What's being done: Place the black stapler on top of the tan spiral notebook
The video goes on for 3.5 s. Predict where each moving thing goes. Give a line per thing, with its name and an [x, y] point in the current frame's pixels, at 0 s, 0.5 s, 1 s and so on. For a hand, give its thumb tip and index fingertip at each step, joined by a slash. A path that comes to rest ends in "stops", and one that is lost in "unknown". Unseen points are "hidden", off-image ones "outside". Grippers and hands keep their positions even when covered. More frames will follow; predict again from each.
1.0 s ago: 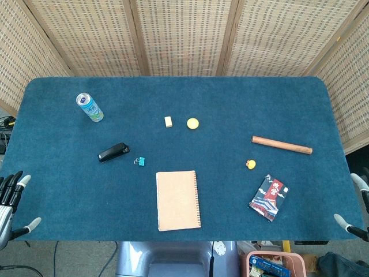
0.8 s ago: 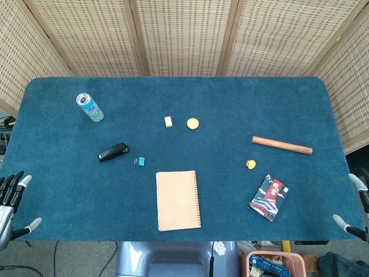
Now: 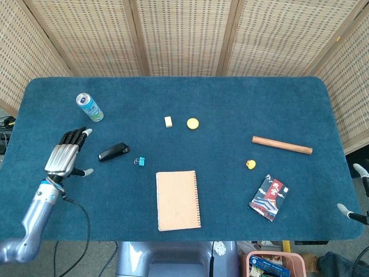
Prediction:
black stapler: [114, 152] [114, 152] [115, 155] [126, 155] [170, 192] [183, 203] stops
left robot hand: [92, 170]/[91, 130] [111, 163]/[111, 138] [117, 160]/[114, 150] [127, 161]/[125, 151] [160, 198]/[169, 188] [174, 208]/[184, 199] [174, 211]/[198, 184] [121, 189]/[134, 149]
right robot hand: [338, 205]/[354, 165] [342, 204]/[360, 164] [341, 204]/[358, 165] [341, 204]/[357, 165] [342, 205]/[359, 166] [344, 205]/[361, 166] [345, 205]/[362, 166] [341, 206]/[357, 167]

